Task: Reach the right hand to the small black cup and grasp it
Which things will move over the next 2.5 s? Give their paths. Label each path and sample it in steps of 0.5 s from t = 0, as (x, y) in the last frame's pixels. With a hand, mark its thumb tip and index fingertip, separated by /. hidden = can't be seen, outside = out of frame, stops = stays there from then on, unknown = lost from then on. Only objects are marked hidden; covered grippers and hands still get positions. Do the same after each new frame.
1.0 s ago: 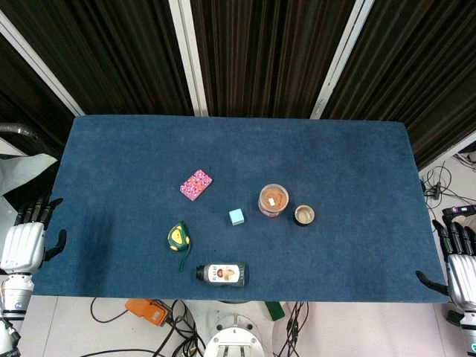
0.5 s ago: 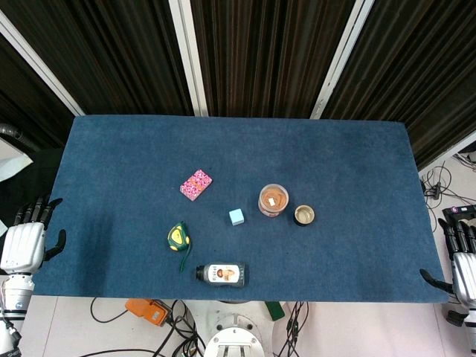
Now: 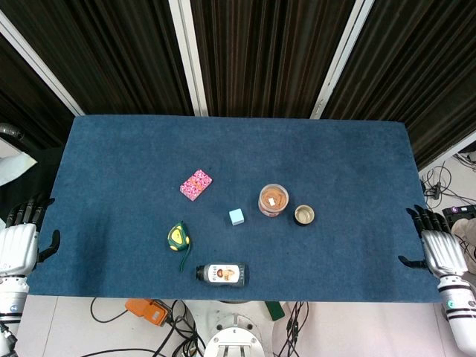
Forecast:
right robot hand: (399, 257)/(407, 209) (349, 232)/(346, 195) (321, 226)/(315, 193) (308, 229)/(300, 199) (307, 229)/(302, 203) (306, 224)/(303, 199)

